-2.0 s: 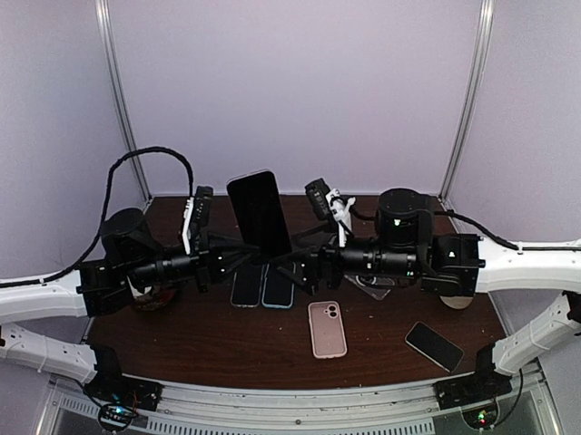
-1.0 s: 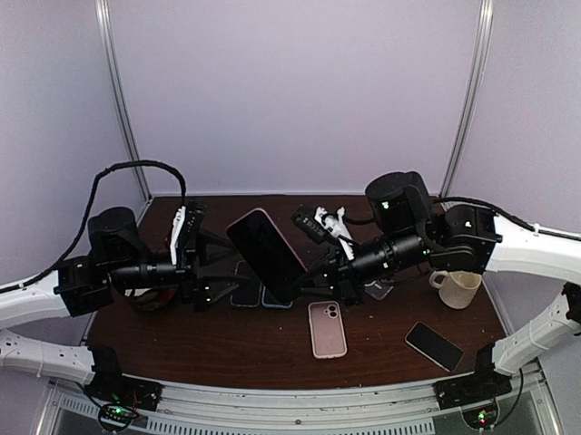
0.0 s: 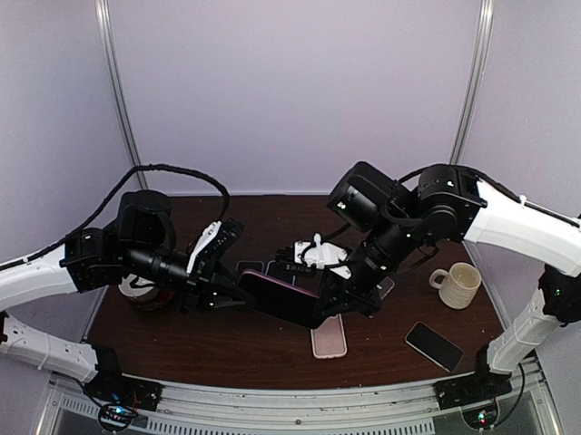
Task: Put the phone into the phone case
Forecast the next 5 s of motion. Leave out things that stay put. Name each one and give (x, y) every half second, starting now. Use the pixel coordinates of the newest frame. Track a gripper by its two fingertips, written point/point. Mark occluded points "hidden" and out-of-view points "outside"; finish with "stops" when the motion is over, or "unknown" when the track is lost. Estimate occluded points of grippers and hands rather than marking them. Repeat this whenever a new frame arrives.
black phone with magenta edges: (282, 299) (278, 273) (277, 240) (280, 243) (287, 267) (294, 287) (298, 282) (289, 260) (274, 228) (278, 221) (292, 233)
left gripper: (255, 301)/(249, 302) (252, 281)/(245, 284) (252, 254)/(246, 260) (252, 258)/(246, 251) (253, 279)/(251, 248) (261, 295)/(262, 272) (276, 300)/(270, 299) (269, 283)/(264, 285) (265, 246)/(257, 254) (265, 245)/(257, 250) (269, 268)/(252, 245)
right gripper: (316, 314)/(320, 307) (308, 304)/(320, 268) (289, 264)/(306, 244) (291, 256)/(298, 256) (302, 275)/(309, 273) (310, 292)/(317, 287) (312, 288)/(319, 284) (305, 266)/(326, 224) (264, 261)/(291, 243) (250, 218)/(280, 222) (268, 231)/(292, 233)

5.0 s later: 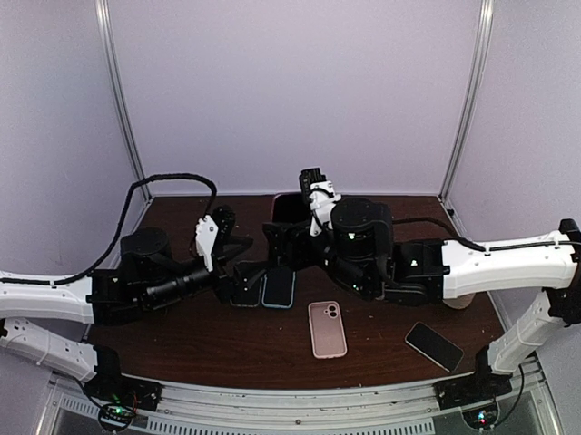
black phone with magenta edges: (290, 230) (324, 278) (332, 301) (369, 311) (382, 305) (357, 305) (330, 316) (334, 320) (335, 320) (335, 324) (334, 326)
left gripper: (270, 266)/(252, 241) (257, 308)/(241, 307) (263, 337)/(245, 339) (300, 349)/(282, 347) (321, 344)/(304, 342) (300, 326)/(281, 325) (263, 304)/(249, 305) (265, 301)/(251, 303) (265, 302)/(252, 304) (267, 302)/(254, 305) (271, 302)/(256, 306)
right gripper: (265, 227)/(290, 230) (308, 279)/(330, 280) (315, 307)/(344, 307) (353, 312)/(383, 313) (367, 305)/(398, 306) (341, 305)/(372, 302) (315, 321)/(346, 313) (318, 325)/(349, 316) (319, 326)/(351, 316) (319, 329)/(351, 319) (319, 333)/(351, 322)

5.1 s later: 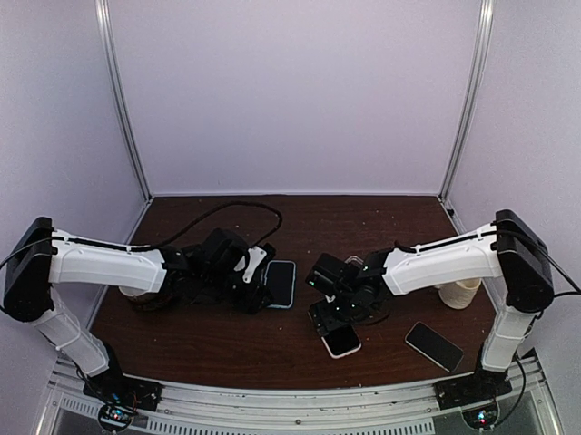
black phone with magenta edges: (334, 326) (334, 326) (334, 326) (334, 327) (334, 327) (334, 327) (332, 326) (326, 323) (299, 289) (297, 290) (297, 309)
pink phone case: (334, 328) (334, 328) (334, 328) (334, 329) (334, 329) (334, 329) (332, 328) (326, 325) (298, 290) (296, 290) (297, 309)
left gripper: (271, 302)/(257, 306) (277, 309)/(262, 313) (284, 318)/(268, 321) (284, 319)/(268, 321) (283, 318)/(266, 320) (280, 316)/(264, 319) (280, 311)/(265, 314) (282, 300)/(269, 302) (282, 270)/(275, 275) (283, 273)/(276, 277) (287, 295)/(279, 298)
right gripper: (319, 334)/(350, 323) (335, 331)/(359, 323) (356, 329)/(371, 326) (354, 339)/(369, 334) (338, 341)/(354, 334) (322, 341)/(346, 331) (319, 343)/(351, 331) (319, 343)/(349, 331) (297, 321)/(324, 309) (295, 309)/(320, 314) (299, 312)/(315, 317)

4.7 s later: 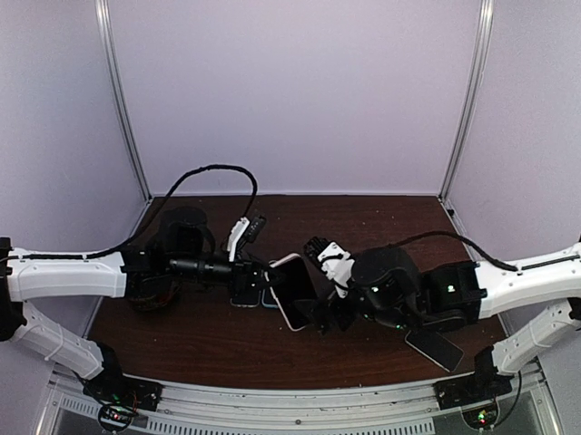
black phone with magenta edges: (296, 292) (298, 318) (299, 331) (302, 308) (302, 282) (299, 275) (297, 270) (299, 270) (304, 269) (311, 278) (311, 281)
pink phone case: (295, 292) (298, 317) (299, 329) (302, 307) (302, 281) (299, 273) (297, 269) (299, 269) (304, 269) (311, 278) (311, 282)
left gripper: (285, 276)/(278, 281) (288, 304)/(280, 307) (289, 317)/(281, 318) (290, 316)/(283, 317) (293, 310)/(285, 311) (293, 302)/(284, 305) (292, 299)/(283, 302) (293, 301)/(283, 300) (287, 296)/(277, 283) (261, 263)/(254, 269) (259, 260)/(252, 266)
right gripper: (295, 304)/(317, 317) (301, 316)/(314, 317) (302, 319)/(311, 316) (309, 294)/(317, 294) (313, 281)/(321, 282) (310, 298)/(318, 298) (308, 303)/(318, 298) (311, 283)/(324, 267) (315, 270)/(323, 272) (321, 268)/(325, 275) (321, 271)/(325, 277)

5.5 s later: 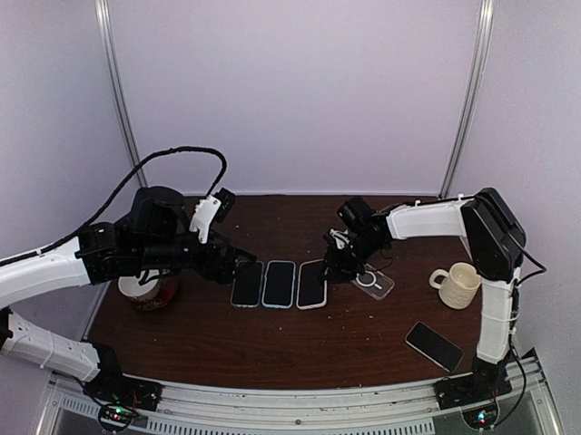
clear phone case with white ring: (367, 277) (367, 277) (367, 277) (371, 278) (366, 291) (335, 338) (331, 343) stops
right gripper: (320, 273)/(325, 280) (320, 270)/(332, 274) (352, 291)/(377, 278) (359, 291)/(380, 283) (355, 302)/(374, 298) (319, 350)/(344, 348) (353, 348)/(379, 354) (395, 341)/(421, 356) (437, 334)/(463, 358) (415, 320)/(447, 343) (386, 307)/(426, 328)

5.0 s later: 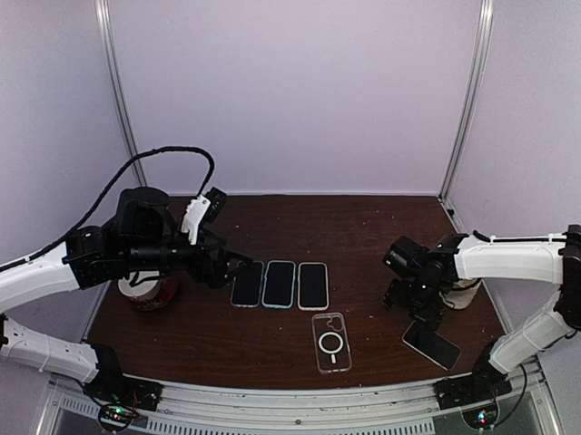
left gripper: (252, 260)/(245, 266) (250, 259)/(244, 265) (250, 258)/(243, 265) (250, 258)/(243, 265) (310, 275)/(299, 280) (389, 302)/(373, 305) (392, 325)/(376, 327) (380, 311)/(364, 313) (367, 322)/(345, 323) (365, 350)/(343, 347) (386, 356)/(374, 350)
right gripper: (386, 305)/(426, 328) (386, 325)/(428, 322) (389, 336)/(426, 318) (392, 332)/(424, 310) (413, 314)/(445, 304) (446, 313)/(474, 316) (466, 339)/(483, 338) (459, 346)/(473, 346) (435, 332)/(452, 335) (418, 314)/(438, 317) (420, 306)/(438, 311)

